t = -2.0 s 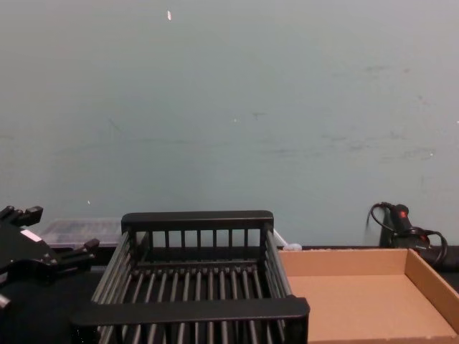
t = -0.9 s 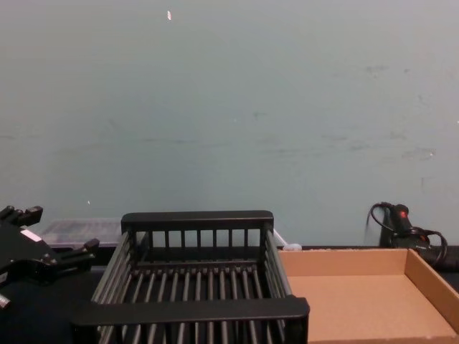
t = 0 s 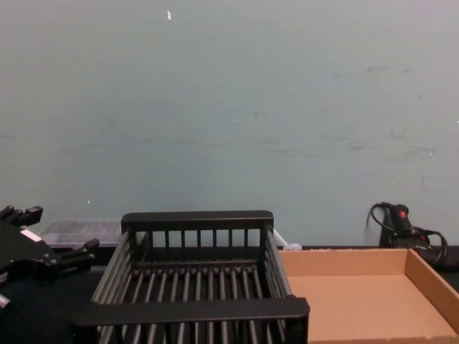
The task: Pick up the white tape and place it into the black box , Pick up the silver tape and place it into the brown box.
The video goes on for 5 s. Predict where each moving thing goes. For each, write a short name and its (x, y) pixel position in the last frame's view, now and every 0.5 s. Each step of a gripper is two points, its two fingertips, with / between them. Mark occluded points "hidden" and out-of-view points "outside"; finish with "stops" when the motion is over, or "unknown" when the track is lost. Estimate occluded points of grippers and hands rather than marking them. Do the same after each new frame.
silver tape roll: hidden hidden hidden hidden hidden hidden (434, 295) (413, 285) (406, 298) (404, 320) (404, 320)
right gripper: outside outside outside outside outside outside (438, 282)/(442, 278) (417, 273)/(421, 268) (408, 272)/(418, 265) (403, 274)/(423, 260) (394, 278)/(427, 257)

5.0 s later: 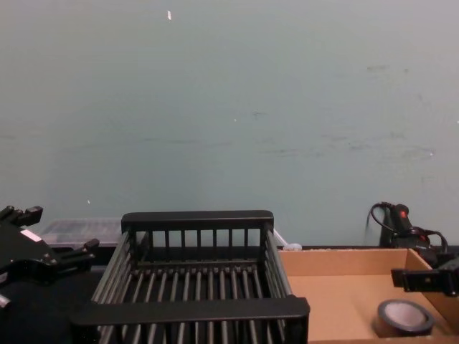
right gripper: (394, 278)/(427, 257) (389, 276)/(430, 255) (388, 299)/(437, 275) (405, 322)/(456, 301) (415, 343)/(458, 328) outside outside outside outside outside outside

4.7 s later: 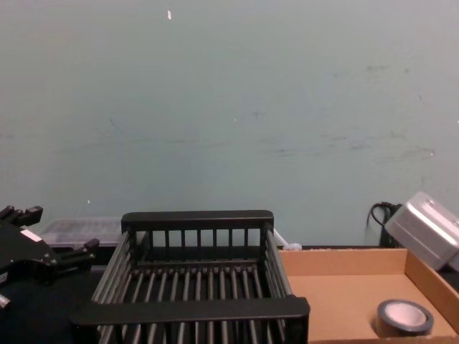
white tape roll: hidden hidden hidden hidden hidden hidden hidden (382, 331) (347, 299) (312, 268) (277, 245)
right gripper: outside outside outside outside outside outside outside (406, 321)/(410, 316) (366, 286)/(370, 281) (326, 250)/(331, 246) (290, 224)/(294, 220)

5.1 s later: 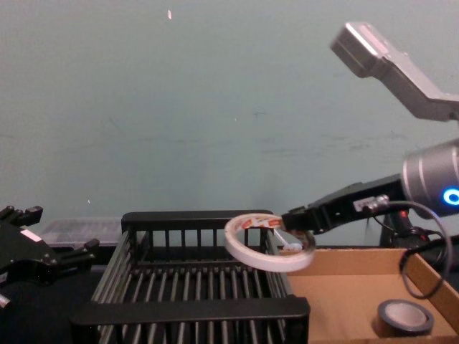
white tape roll: (270, 242) (243, 236) (245, 242) (217, 311) stops
right gripper: (283, 222)/(287, 218) (257, 216)/(262, 211) (259, 216)/(265, 210) (247, 222)/(275, 206) (244, 226)/(283, 203) (283, 205)/(328, 181) (320, 203)/(369, 178) (352, 227)/(405, 201) (384, 252)/(440, 225) stops

